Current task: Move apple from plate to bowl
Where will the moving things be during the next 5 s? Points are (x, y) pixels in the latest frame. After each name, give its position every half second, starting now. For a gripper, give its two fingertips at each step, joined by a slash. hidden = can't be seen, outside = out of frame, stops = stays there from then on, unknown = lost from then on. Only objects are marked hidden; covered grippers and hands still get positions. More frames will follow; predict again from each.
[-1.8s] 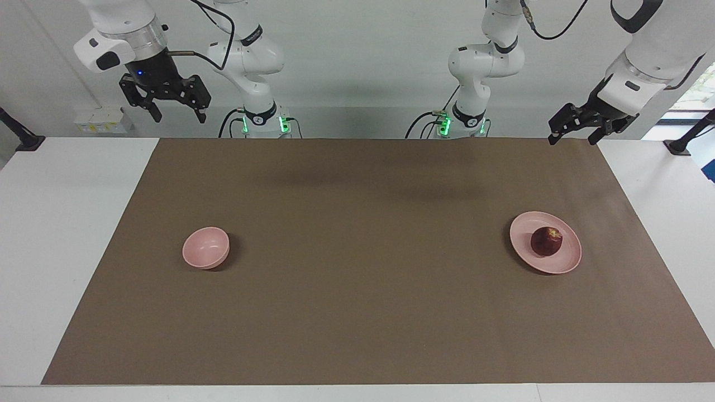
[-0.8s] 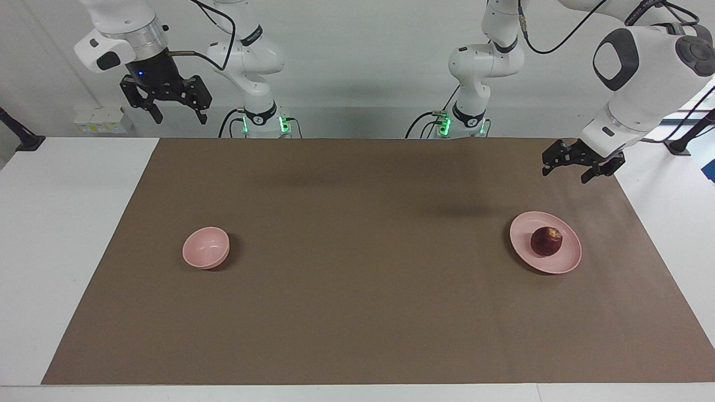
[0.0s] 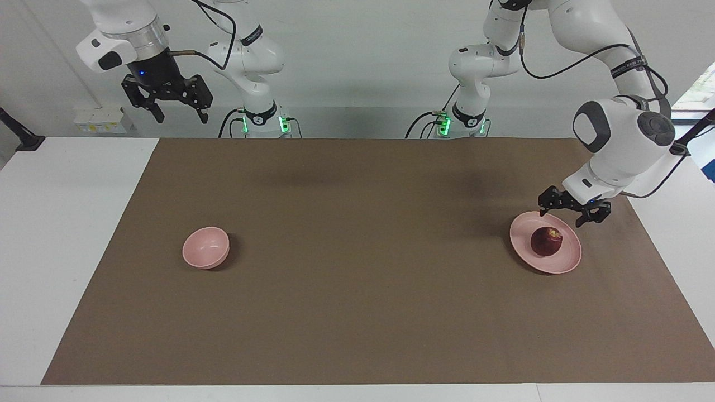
dark red apple: (546, 241) (546, 241) (547, 242) (548, 241) (548, 234) (529, 223) (476, 208) (422, 189) (375, 159) (347, 142) (326, 138)
robot's left gripper: (543, 215)/(577, 225) (540, 239)/(573, 248) (533, 240)/(565, 248) (536, 245)/(560, 247) (539, 240)/(562, 237) (519, 228)/(539, 223) (481, 219)/(492, 210) (416, 198)/(425, 185) (366, 165)/(375, 151) (340, 149)/(349, 135) (316, 146)/(325, 131)
robot's right gripper: (163, 119)/(204, 120) (163, 120)/(204, 120) (164, 120)/(204, 121) (164, 120)/(204, 120) (164, 120)/(205, 120) (167, 120)/(208, 120) (189, 144)/(225, 140) (247, 163)/(275, 151) (284, 164)/(302, 149) (296, 157)/(302, 140) (301, 151)/(304, 132)

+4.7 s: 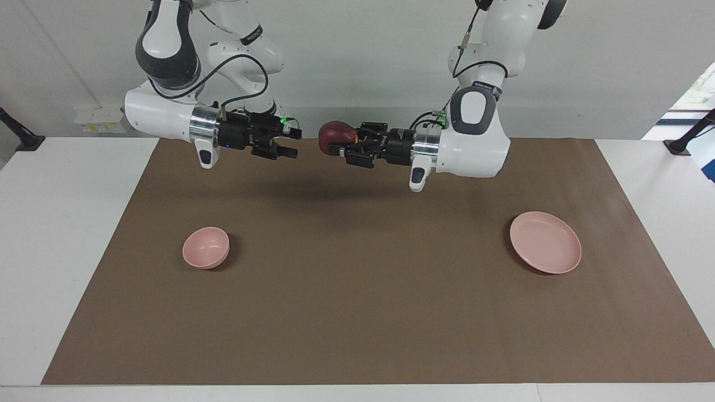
dark red apple: (337, 138) (318, 137) (303, 133) (301, 133) (304, 133) (304, 136) (280, 161) (237, 194) (206, 223) (197, 237) (202, 241)
robot's left gripper: (330, 147)/(339, 132) (309, 146)/(319, 131) (294, 141)/(304, 127) (292, 141)/(302, 126) (294, 148)/(306, 129) (329, 174)/(343, 158) (382, 205)/(403, 194) (449, 229)/(470, 220) (481, 233)/(507, 229) (496, 224)/(524, 221) (525, 221)/(556, 219)
robot's right gripper: (298, 154)/(302, 136) (302, 149)/(305, 131) (303, 147)/(306, 130) (302, 146)/(304, 131) (305, 145)/(308, 130) (302, 148)/(307, 134) (273, 170)/(289, 162) (224, 200)/(248, 197) (189, 229)/(218, 226) (181, 243)/(211, 239) (188, 247)/(216, 243)

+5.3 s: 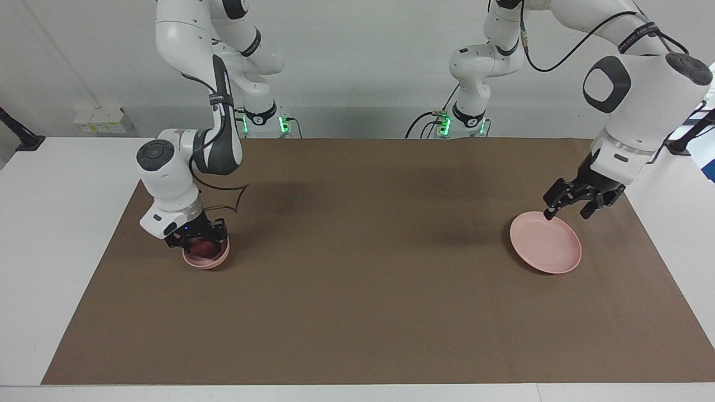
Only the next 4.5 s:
robot's left gripper: (549, 217)/(583, 216) (568, 179)/(606, 180) (561, 170)/(602, 173) (552, 161)/(591, 165) stops
robot's right gripper: (189, 250)/(217, 246) (186, 252)/(220, 247) (179, 229)/(215, 229) (167, 165)/(205, 169) (151, 113)/(191, 118) (177, 125)/(216, 127) (160, 125)/(198, 127) (152, 123)/(191, 126) stops

